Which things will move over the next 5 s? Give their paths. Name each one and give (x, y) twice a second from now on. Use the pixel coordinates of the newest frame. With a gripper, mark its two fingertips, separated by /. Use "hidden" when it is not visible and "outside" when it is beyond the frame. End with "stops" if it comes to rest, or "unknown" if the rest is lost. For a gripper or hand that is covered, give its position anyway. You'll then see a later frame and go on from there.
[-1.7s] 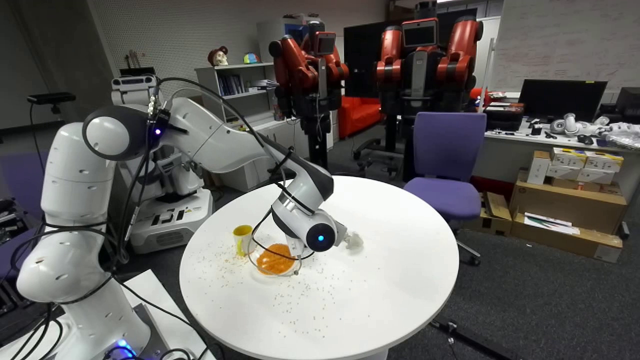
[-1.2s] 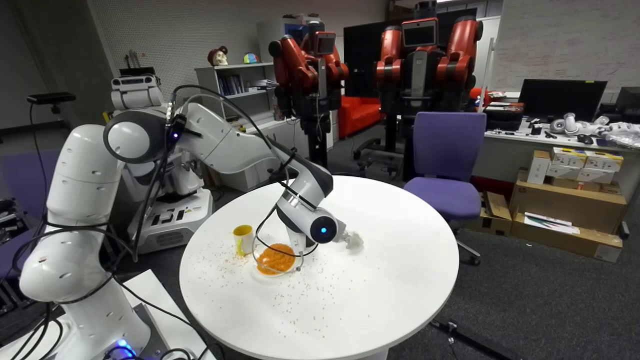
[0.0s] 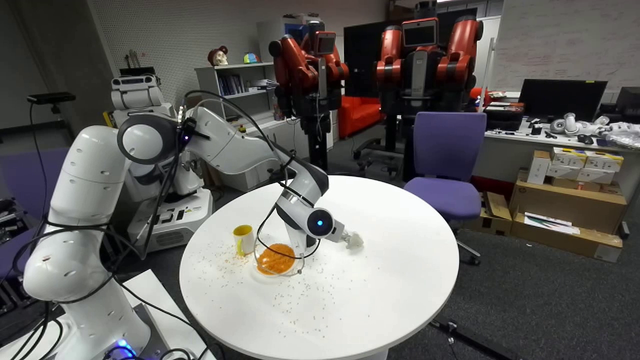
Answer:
metal spoon: hidden hidden hidden hidden (313, 221) (312, 219) (308, 213) (304, 200) (294, 192) (276, 212) (280, 237)
gripper: (314, 224)/(314, 224) (313, 226)/(312, 226) (313, 225)/(313, 225) (311, 220)/(311, 220) (311, 212)/(311, 212) (313, 218)/(313, 217) (307, 214)/(306, 214) (305, 202)/(305, 202) (295, 194)/(294, 194) (272, 211)/(272, 211) (279, 235)/(278, 234)

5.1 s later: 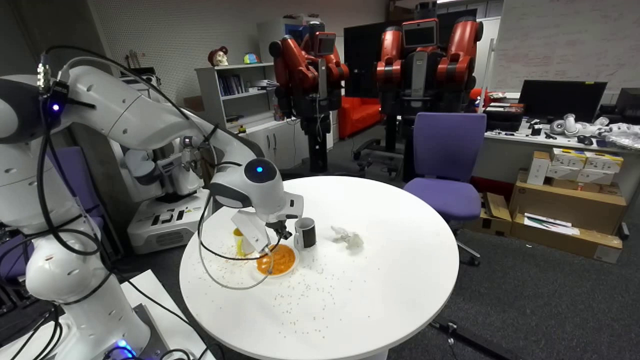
metal spoon: (280, 240) (283, 252) hidden hidden hidden hidden hidden hidden hidden hidden (281, 270)
gripper: (281, 237)/(281, 237) (291, 250)/(291, 249) (291, 256)/(290, 256) (289, 258)/(288, 257) (284, 256)/(284, 256) (281, 259)/(281, 258) (284, 263)/(280, 253) (287, 268)/(278, 247) (287, 268)/(278, 246) (285, 276)/(275, 254) (285, 281)/(273, 260)

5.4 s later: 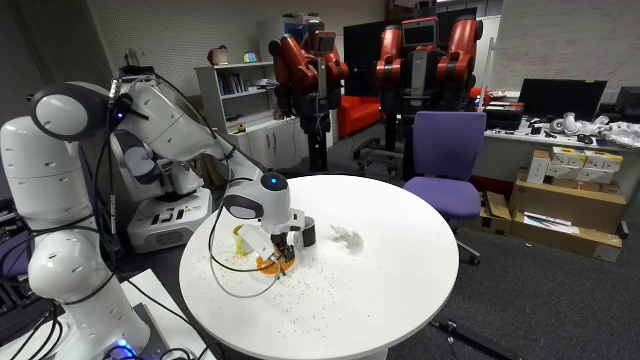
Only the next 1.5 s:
gripper: (286, 263)/(270, 248) (281, 227)/(260, 223) (269, 192)/(248, 192) (266, 189)/(245, 189)

